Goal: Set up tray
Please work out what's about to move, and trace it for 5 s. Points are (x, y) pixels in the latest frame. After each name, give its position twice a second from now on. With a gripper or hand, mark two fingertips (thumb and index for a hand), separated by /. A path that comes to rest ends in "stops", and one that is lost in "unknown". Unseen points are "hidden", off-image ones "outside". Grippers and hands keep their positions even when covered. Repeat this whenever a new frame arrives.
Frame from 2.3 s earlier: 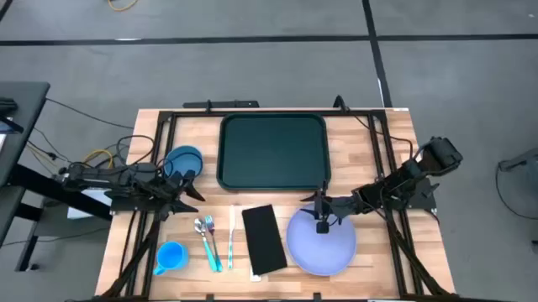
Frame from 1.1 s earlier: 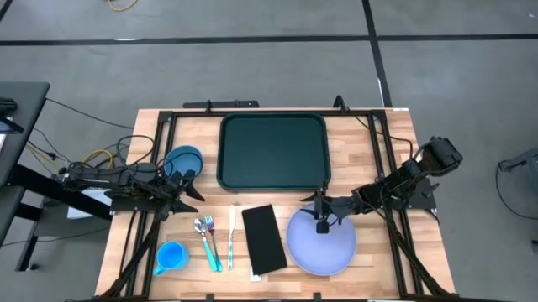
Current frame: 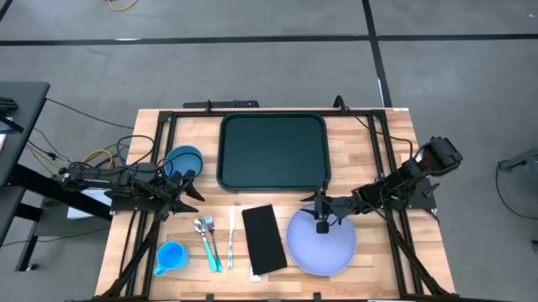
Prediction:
robot's left gripper: (204, 202)/(198, 211) (204, 201)/(198, 211) (209, 182)/(207, 192) (208, 181)/(206, 192) (195, 226)/(189, 234) (183, 238)/(182, 247) (172, 236)/(173, 248) (171, 227)/(173, 239) (173, 235)/(173, 247) stops
robot's right gripper: (300, 209)/(300, 202) (289, 206)/(289, 198) (277, 190)/(278, 181) (298, 148)/(303, 143) (294, 156)/(298, 150) (293, 165)/(296, 158) stops

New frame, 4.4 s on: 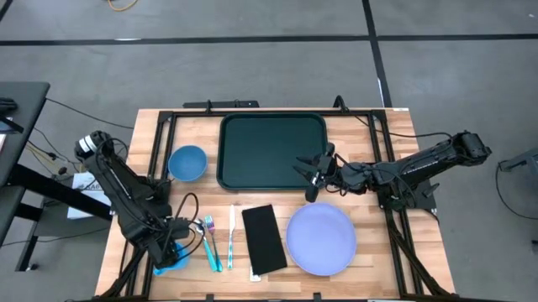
blue mug: (171, 257) (171, 257) (172, 257) (173, 257) (173, 257) (191, 233) (212, 199) (225, 151) (228, 127) (226, 123) (229, 122)
human hand: outside outside outside outside outside outside outside outside (177, 292)/(164, 288) (201, 273)/(182, 257) (220, 261)/(198, 240)
robot's left gripper: (172, 234)/(173, 247) (173, 233)/(174, 245) (173, 234)/(174, 244) (173, 239)/(173, 242) (172, 242)/(172, 243) (176, 235)/(176, 235) (205, 182)/(205, 182) (227, 136)/(227, 136) (230, 115)/(230, 115) (234, 108)/(234, 108) (237, 114)/(237, 114)

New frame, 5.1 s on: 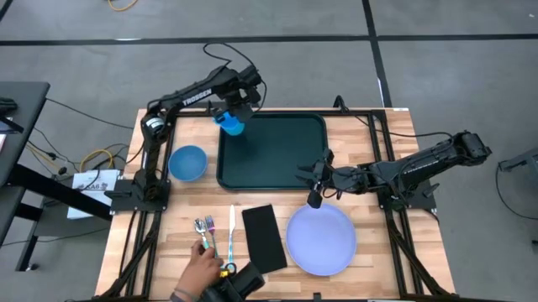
robot's left gripper: (238, 115)/(238, 115) (238, 115)/(238, 115) (240, 116)/(240, 116) (237, 117)/(237, 117) (239, 117)/(239, 117) (239, 115)/(238, 115) (238, 116)/(238, 116) (240, 114)/(238, 116) (241, 113)/(237, 116) (233, 95)/(229, 100) (228, 107)/(228, 113)

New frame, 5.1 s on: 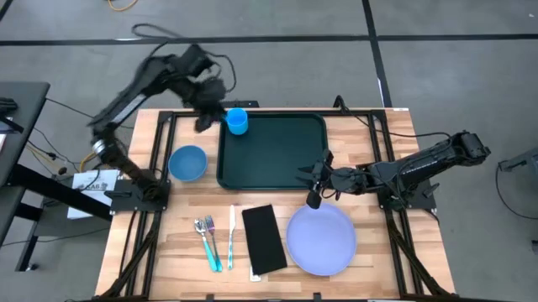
lavender plate: (321, 239) (321, 239) (321, 239) (321, 239) (321, 239) (322, 239) (322, 240) (320, 242) (300, 217) (268, 170) (260, 163)
robot's left gripper: (228, 117)/(227, 123) (219, 162)/(219, 169) (220, 175)/(220, 182) (226, 181)/(227, 188) (227, 185)/(227, 192) stops
robot's right gripper: (295, 177)/(298, 170) (309, 194)/(311, 188) (334, 201)/(337, 195) (337, 207)/(338, 200) (335, 211)/(337, 204) (336, 213)/(338, 206) (335, 216)/(337, 212) (334, 214)/(334, 214) (317, 191)/(317, 191) (290, 153)/(291, 153) (276, 142)/(276, 142)

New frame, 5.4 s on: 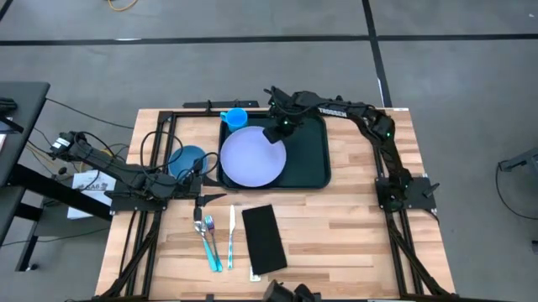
robot's left gripper: (227, 186)/(227, 193) (227, 186)/(227, 193) (227, 186)/(227, 193) (227, 187)/(227, 194) (226, 187)/(226, 195) (217, 180)/(218, 186) (196, 186)/(198, 191) (194, 177)/(196, 183) (187, 183)/(188, 190) (187, 178)/(189, 187) (183, 181)/(185, 190)
robot's right gripper: (276, 140)/(276, 140) (280, 136)/(280, 136) (280, 137)/(280, 137) (279, 140)/(280, 139) (279, 142)/(283, 139) (286, 132)/(290, 127) (299, 157)/(300, 149) (308, 198)/(307, 189) (305, 215)/(303, 206) stops

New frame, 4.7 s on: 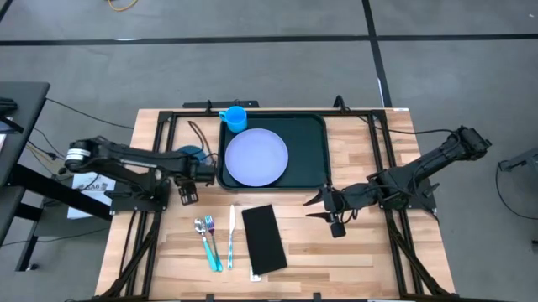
blue bowl: (187, 164) (187, 164) (187, 165) (192, 157) (230, 149) (243, 150) (251, 152) (249, 155) stops
robot's left gripper: (185, 178)/(187, 187) (184, 181)/(185, 190) (191, 183)/(191, 184) (198, 175)/(198, 176) (228, 169)/(228, 169) (246, 170)/(246, 170) (246, 166)/(246, 166) (243, 169)/(243, 169) (243, 168)/(241, 171) (239, 162)/(236, 170) (249, 141)/(249, 151)

